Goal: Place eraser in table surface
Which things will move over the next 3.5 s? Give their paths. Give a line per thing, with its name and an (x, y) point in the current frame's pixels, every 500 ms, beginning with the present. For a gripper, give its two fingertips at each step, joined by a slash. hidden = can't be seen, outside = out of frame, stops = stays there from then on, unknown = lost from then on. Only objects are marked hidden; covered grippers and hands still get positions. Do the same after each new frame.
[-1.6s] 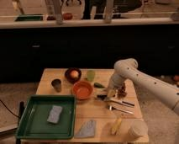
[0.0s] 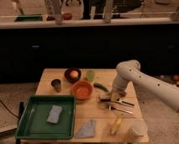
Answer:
wooden eraser with black felt: (107, 98) (103, 100) (98, 104) (95, 107) (92, 109) (90, 110) stops
robot's right gripper: (112, 99)/(112, 98) (109, 100)/(109, 99) (103, 102)/(103, 101) (101, 105)/(100, 103) (98, 107)/(97, 106) (95, 109)/(94, 108) (98, 115)/(91, 105) (100, 117)/(89, 102)

